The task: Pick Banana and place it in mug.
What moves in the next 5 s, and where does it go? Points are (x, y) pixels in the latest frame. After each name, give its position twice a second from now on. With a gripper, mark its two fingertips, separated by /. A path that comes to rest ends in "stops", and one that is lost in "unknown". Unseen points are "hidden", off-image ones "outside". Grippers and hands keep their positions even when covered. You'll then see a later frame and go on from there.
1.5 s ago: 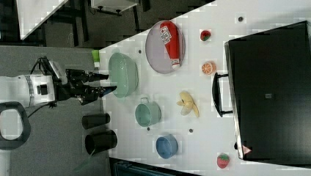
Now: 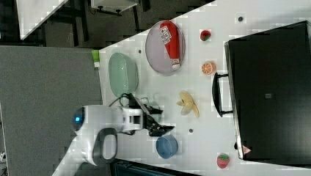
peeled yellow banana: (188, 104) (188, 104) (188, 104) (187, 102) (186, 100) (167, 101) (139, 115) (125, 121) (112, 128) (115, 117) (126, 118)
black robot gripper: (163, 112)/(174, 127) (177, 110)/(185, 120) (191, 109)/(196, 112) (194, 106)/(198, 107) (190, 102)/(193, 103) (170, 103)/(174, 104) (142, 116)/(145, 118) (127, 122)/(130, 124) (112, 127)/(116, 131) (114, 118)/(119, 121) (108, 113)/(114, 121)

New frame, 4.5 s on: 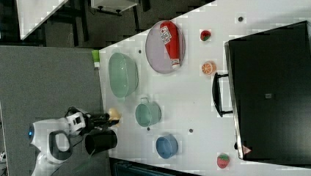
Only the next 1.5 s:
peeled yellow banana: (114, 117) (126, 118) (137, 118) (147, 118)
black robot gripper: (115, 118)/(119, 121) (108, 113)/(114, 121) (102, 108)/(109, 120) (96, 104)/(105, 120)

